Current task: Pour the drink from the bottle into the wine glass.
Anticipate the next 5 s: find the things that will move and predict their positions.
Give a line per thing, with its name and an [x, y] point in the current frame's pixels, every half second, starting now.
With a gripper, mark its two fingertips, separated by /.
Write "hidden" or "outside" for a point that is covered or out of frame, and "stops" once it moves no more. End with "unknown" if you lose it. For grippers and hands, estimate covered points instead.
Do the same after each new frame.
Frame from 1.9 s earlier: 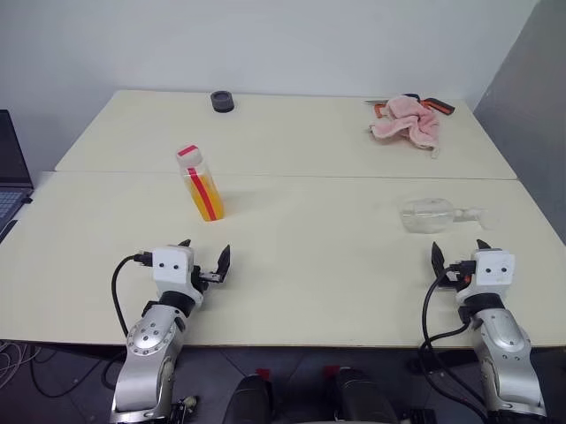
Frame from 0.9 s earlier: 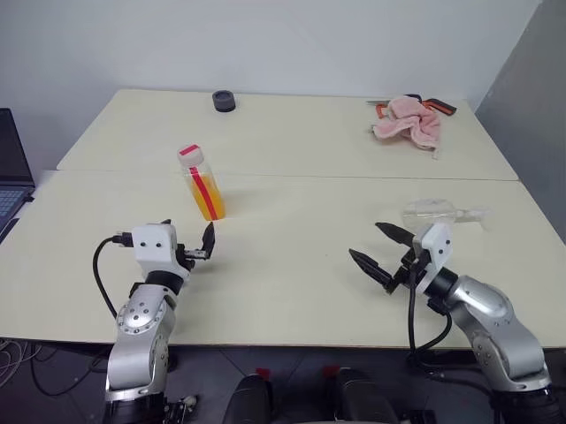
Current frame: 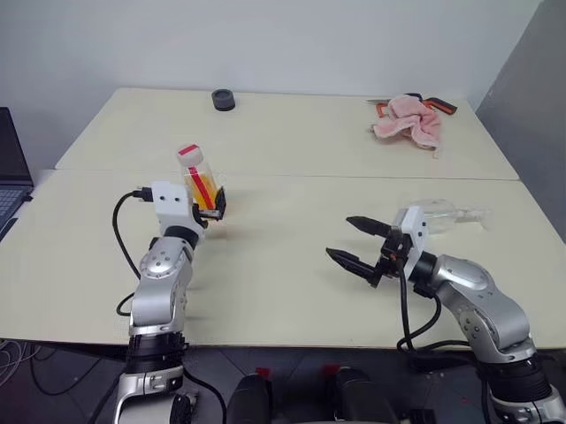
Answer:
clear bottle of orange drink: [203, 187] [203, 187] [203, 187] [205, 186] [209, 184] [226, 186] [241, 191] [244, 193] stops
white bottle cap with red stripe: [189, 155] [189, 155] [189, 155] [193, 154] [200, 152] [219, 155] [236, 160] [239, 163] [236, 163] [235, 163] [239, 163]
left gripper: [179, 185]/[222, 185] [180, 173]/[225, 174] [179, 167]/[223, 167] [186, 166]/[219, 167] [192, 165]/[218, 166] [209, 167]/[234, 170] [225, 172]/[251, 176] [228, 174]/[257, 180] [224, 170]/[262, 181] [226, 167]/[258, 176] [235, 169]/[260, 175]
right gripper: [325, 248]/[346, 218] [322, 242]/[341, 210] [320, 240]/[338, 206] stops

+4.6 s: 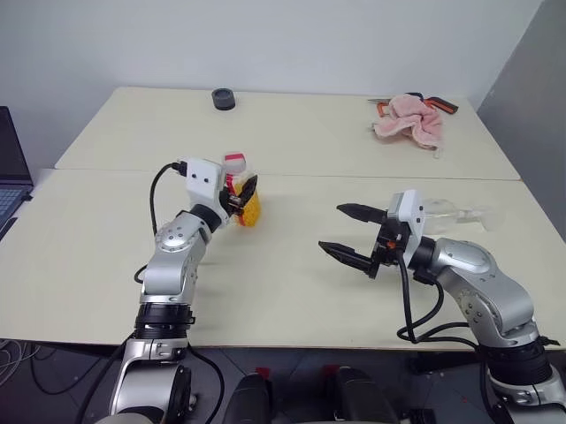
clear bottle of orange drink: [242, 193] [247, 195] [253, 196] [291, 205] [316, 213] [332, 223] [334, 226] [328, 229] [328, 226] stops
white bottle cap with red stripe: [234, 163] [240, 164] [247, 165] [289, 174] [317, 182] [334, 194] [338, 197] [333, 202] [333, 195] stops
left gripper: [226, 167]/[257, 175] [237, 169]/[262, 176] [244, 170]/[268, 178] [287, 178]/[310, 193] [319, 186]/[336, 204] [338, 199]/[352, 220] [340, 202]/[352, 224] [336, 207]/[348, 230] [336, 201]/[348, 223] stops
right gripper: [318, 242]/[336, 207] [318, 242]/[336, 207] [317, 243]/[335, 207] [325, 237]/[344, 200] [328, 233]/[349, 196] [316, 221]/[341, 182] [310, 202]/[335, 178] [312, 207]/[324, 185] [325, 207]/[339, 175] [319, 199]/[329, 177] [312, 191]/[320, 179]

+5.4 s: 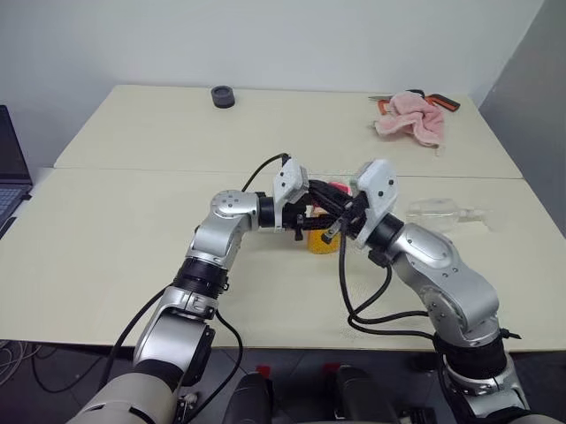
clear bottle of orange drink: [328, 220] [328, 218] [328, 218] [327, 218] [324, 217] [331, 215] [334, 213] [332, 214] [325, 216] stops
white bottle cap with red stripe: [336, 192] [334, 191] [334, 191] [333, 191] [327, 189] [335, 186] [339, 185] [337, 187] [330, 189] [331, 180] [331, 184]
right gripper: [307, 185]/[312, 180] [313, 183]/[340, 168] [307, 187]/[339, 170] [313, 185]/[331, 173] [306, 197]/[319, 172] [310, 207]/[332, 169] [313, 185]/[351, 163] [314, 184]/[341, 167] [311, 193]/[324, 171] [329, 200]/[349, 169] [315, 194]/[346, 160]

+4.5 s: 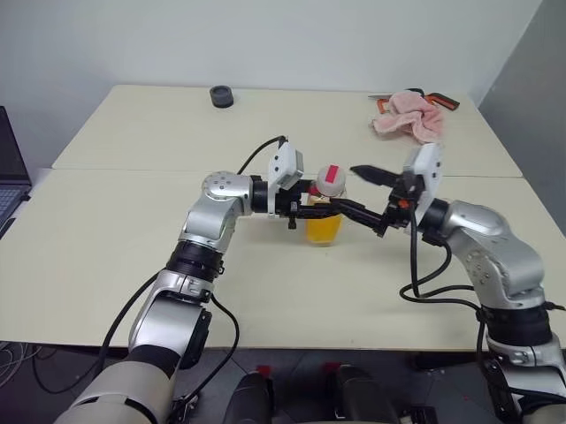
right gripper: [329, 200]/[349, 169] [315, 194]/[346, 160] [314, 188]/[348, 156] [324, 181]/[361, 151] [315, 195]/[350, 161] [307, 197]/[340, 161] [313, 188]/[347, 156] [318, 188]/[352, 157] [321, 191]/[354, 159] [323, 193]/[356, 162] [326, 194]/[360, 163]

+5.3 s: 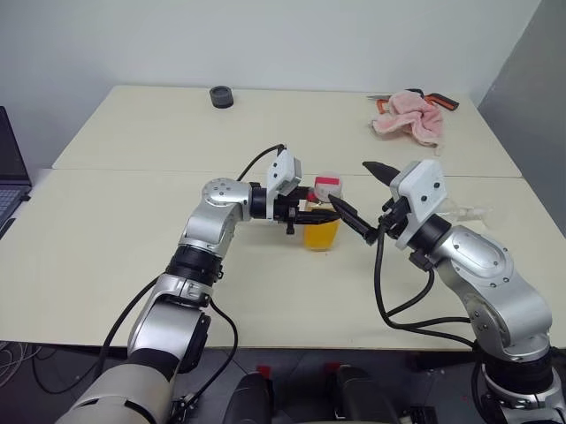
white bottle cap with red stripe: [328, 187] [328, 187] [327, 187] [328, 188] [329, 188] [330, 188] [330, 188] [328, 187] [326, 186] [335, 178] [366, 176]
right gripper: [328, 194]/[362, 163] [329, 195]/[363, 164] [331, 195]/[365, 163] [330, 207]/[361, 173] [324, 204]/[355, 170] [315, 201]/[343, 167] [310, 198]/[337, 165] [311, 193]/[331, 168] [311, 187]/[326, 169] [320, 180]/[336, 162] [351, 178]/[368, 162]

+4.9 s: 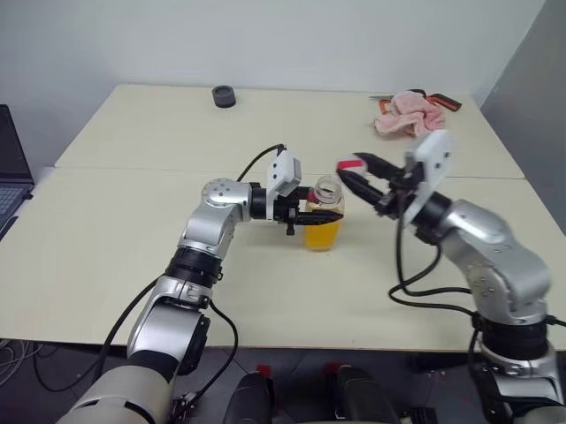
clear bottle of orange drink: [325, 214] [326, 213] [319, 208] [267, 183] [207, 176] [192, 175] stops
white bottle cap with red stripe: [351, 168] [443, 228] [465, 275] hidden [469, 276] [468, 276] [466, 276] hidden hidden hidden [466, 276]
left gripper: [332, 193]/[344, 216] [333, 191]/[345, 213] [325, 185]/[339, 207] [266, 162]/[285, 175] [196, 154]/[221, 160] [178, 157]/[209, 164] [174, 168]/[212, 178] [175, 194]/[212, 203] [213, 204]/[247, 220] [277, 205]/[299, 235] [308, 215]/[320, 254]
right gripper: [336, 170]/[353, 153] [428, 228]/[449, 216] [428, 265]/[459, 253] [356, 237]/[381, 210] [282, 225]/[304, 190] [265, 230]/[285, 193] [269, 234]/[289, 197] [304, 243]/[324, 208] [348, 248]/[371, 211] [413, 243]/[435, 207] [441, 240]/[464, 204]

